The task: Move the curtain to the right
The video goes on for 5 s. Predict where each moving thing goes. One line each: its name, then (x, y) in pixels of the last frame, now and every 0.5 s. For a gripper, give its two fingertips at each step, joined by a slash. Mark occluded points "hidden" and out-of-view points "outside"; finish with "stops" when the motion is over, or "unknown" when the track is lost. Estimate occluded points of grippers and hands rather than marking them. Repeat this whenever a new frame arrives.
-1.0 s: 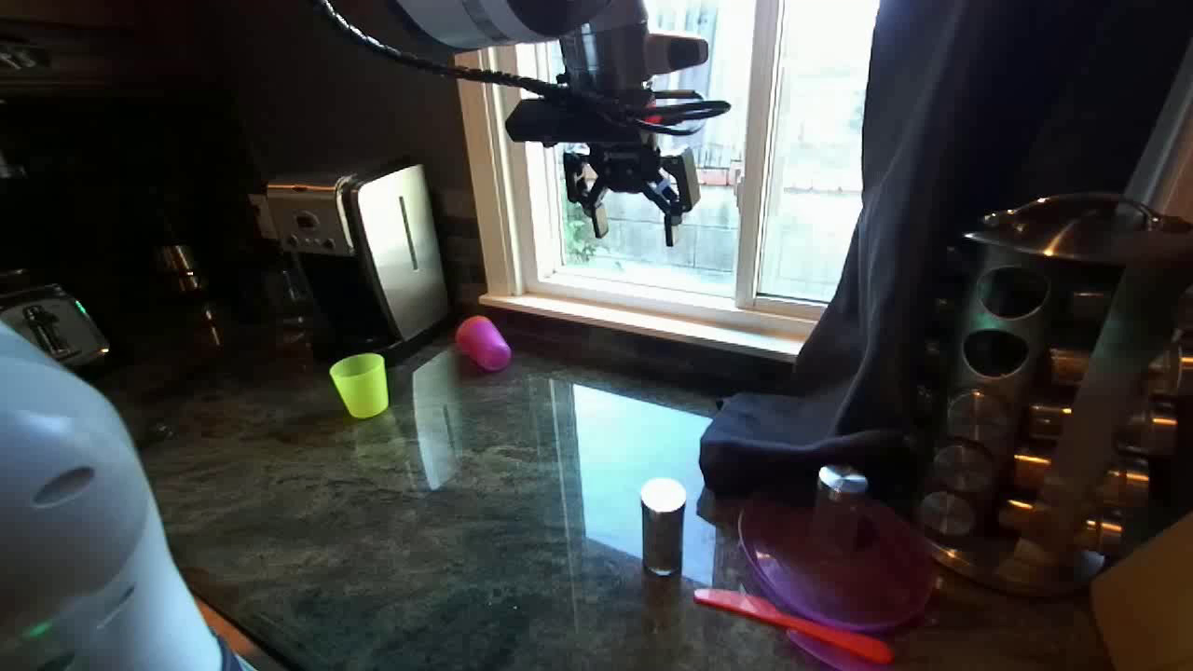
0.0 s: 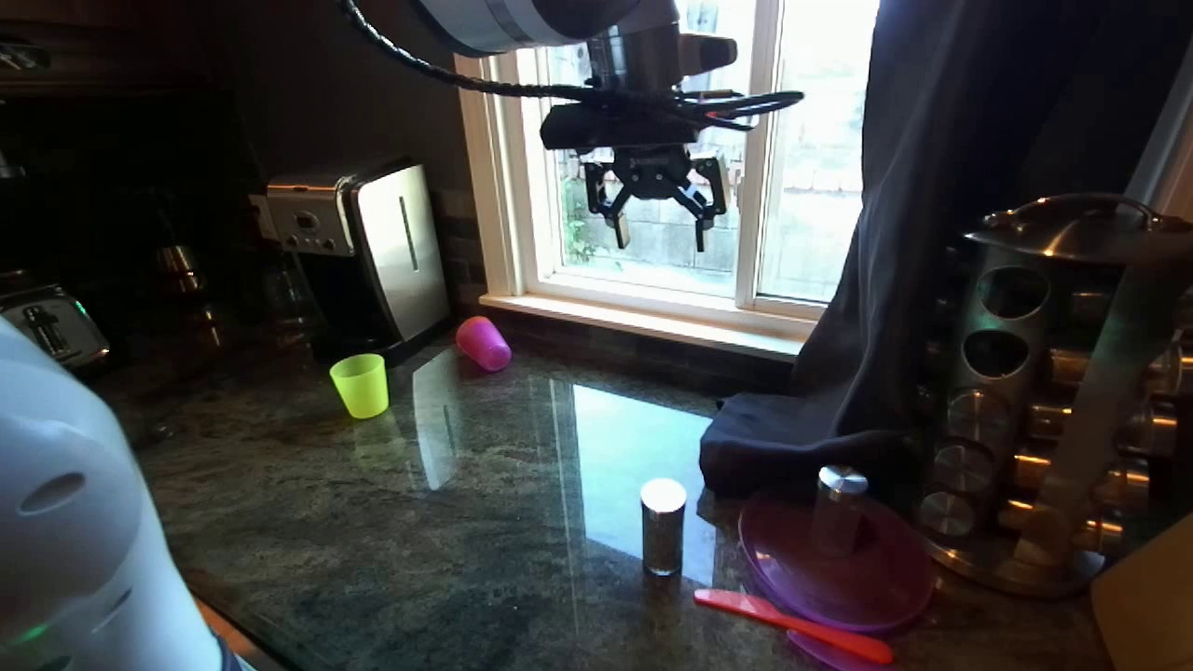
dark curtain: (947, 224) (947, 224) (947, 224) (948, 224) (949, 224) (948, 226) (943, 223) (944, 216) (956, 217) (968, 218) (982, 217)
gripper: (701, 249)/(629, 248) (822, 278)/(731, 277) (888, 336)/(790, 331) (899, 334)/(808, 323) (925, 320)/(846, 315) (873, 322)/(849, 319) (788, 277)/(787, 277) (793, 186)/(792, 186) (812, 186)/(811, 186) (850, 185)/(848, 184) (936, 214)/(935, 214)

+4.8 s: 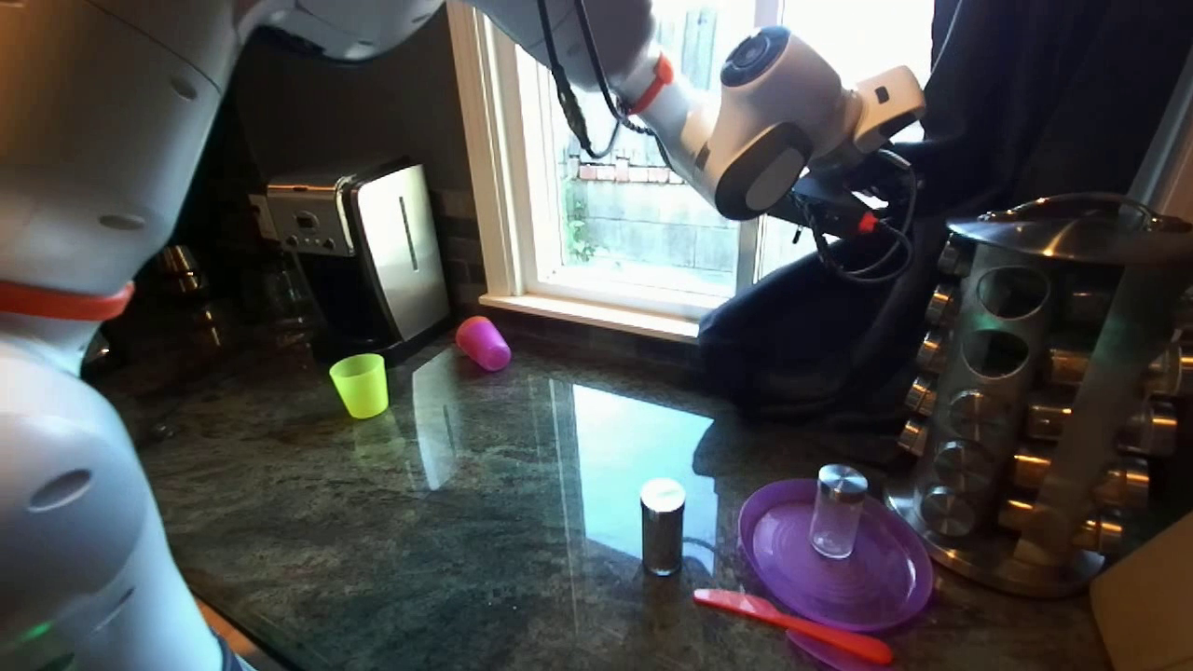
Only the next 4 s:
dark curtain: (975, 218) (992, 216) (1006, 215) (1008, 216) (999, 214) (985, 213) stops
gripper: (900, 206)/(899, 206) (991, 207)/(990, 207) (1025, 199)/(1024, 199) (1038, 211)/(1015, 206) (996, 212)/(937, 213) (907, 200)/(846, 204) (830, 211)/(768, 206) (798, 232)/(731, 224) (783, 222)/(713, 218)

